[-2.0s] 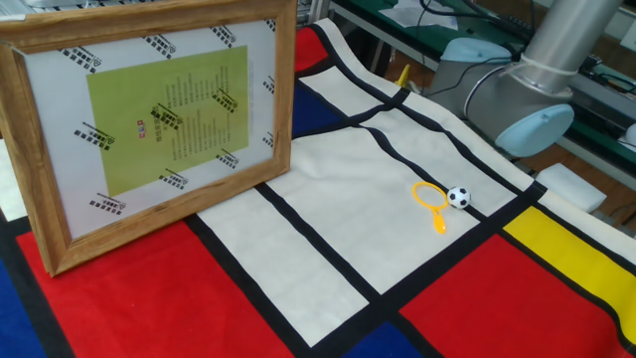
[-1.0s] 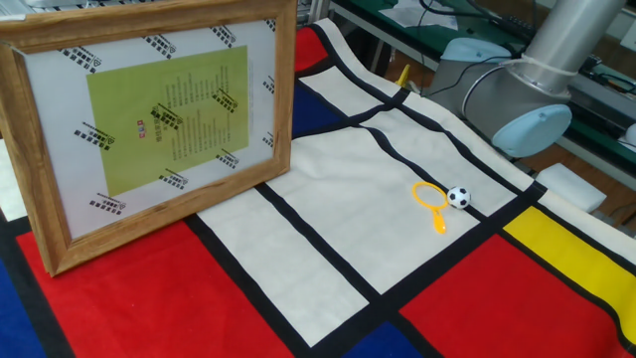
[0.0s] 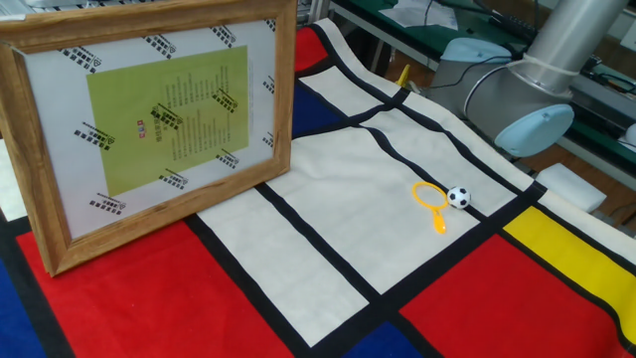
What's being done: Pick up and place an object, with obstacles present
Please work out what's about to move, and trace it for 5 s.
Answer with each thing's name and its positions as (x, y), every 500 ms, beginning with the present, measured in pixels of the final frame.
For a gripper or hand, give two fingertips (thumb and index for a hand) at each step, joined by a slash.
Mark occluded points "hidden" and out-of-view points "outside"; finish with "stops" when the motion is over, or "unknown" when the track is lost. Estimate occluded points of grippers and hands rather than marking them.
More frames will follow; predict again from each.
hand on the left: outside outside outside outside outside outside outside outside outside (75, 138)/(79, 53) (139, 98)/(181, 39)
gripper: outside outside outside outside outside outside outside outside outside (304, 5)/outside outside

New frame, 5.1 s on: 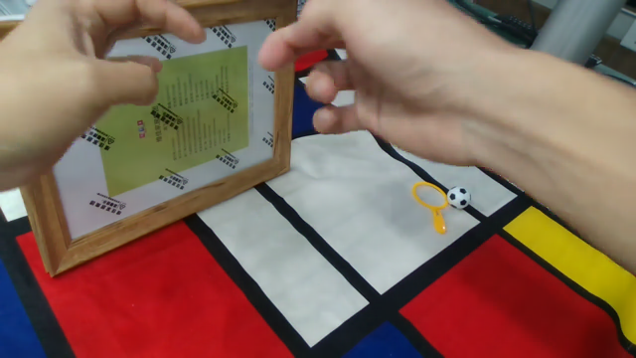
hand on the left: (152, 89)/(201, 37) (104, 125)/(161, 65) (18, 197)/(63, 112) outside outside outside outside outside outside outside outside
gripper: outside outside (308, 23)/(252, 2) (302, 25)/(293, 22) (304, 23)/(296, 20) outside outside outside outside outside outside

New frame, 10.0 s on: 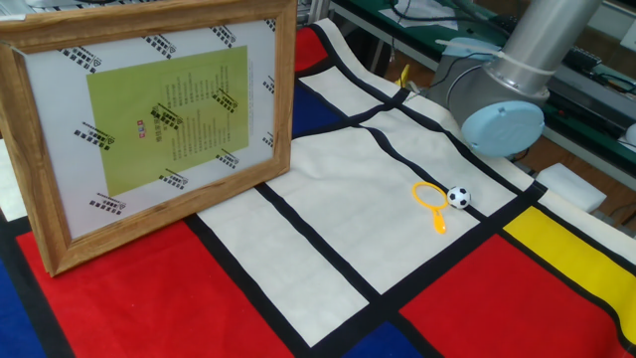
gripper: outside (228, 35)/(224, 35) (236, 43)/(231, 43) (227, 33)/(223, 33) (240, 40)/(236, 40) (228, 42)/(222, 41) (230, 51)/(202, 50) (244, 60)/(204, 63) (260, 62)/(209, 71) (264, 71)/(215, 82) (263, 79)/(214, 91)

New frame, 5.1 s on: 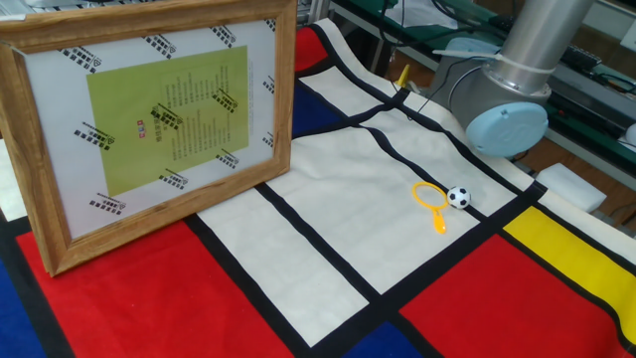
gripper: (263, 79)/(214, 91) (263, 83)/(215, 95) (263, 85)/(215, 97) (260, 84)/(212, 96) (258, 86)/(211, 98) (259, 90)/(212, 102) (259, 92)/(212, 103) (260, 94)/(213, 106) (261, 99)/(214, 110) (261, 101)/(214, 112) (257, 106)/(219, 115)

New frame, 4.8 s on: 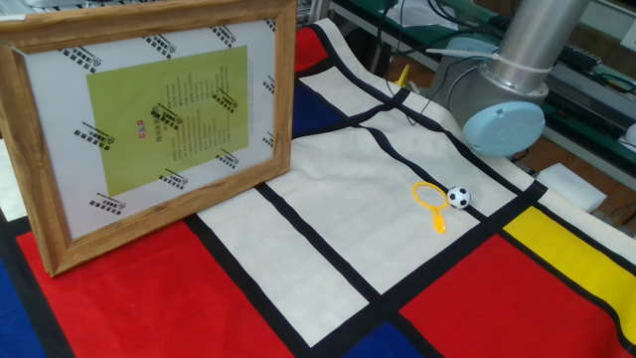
gripper: (261, 104)/(214, 115) (256, 107)/(221, 116) (245, 111)/(234, 114) (244, 112)/(241, 113) (248, 109)/(244, 110) (248, 95)/(245, 96) (250, 81)/(246, 83) (251, 62)/(247, 64) (252, 46)/(248, 47) (255, 36)/(251, 37) (256, 32)/(252, 33)

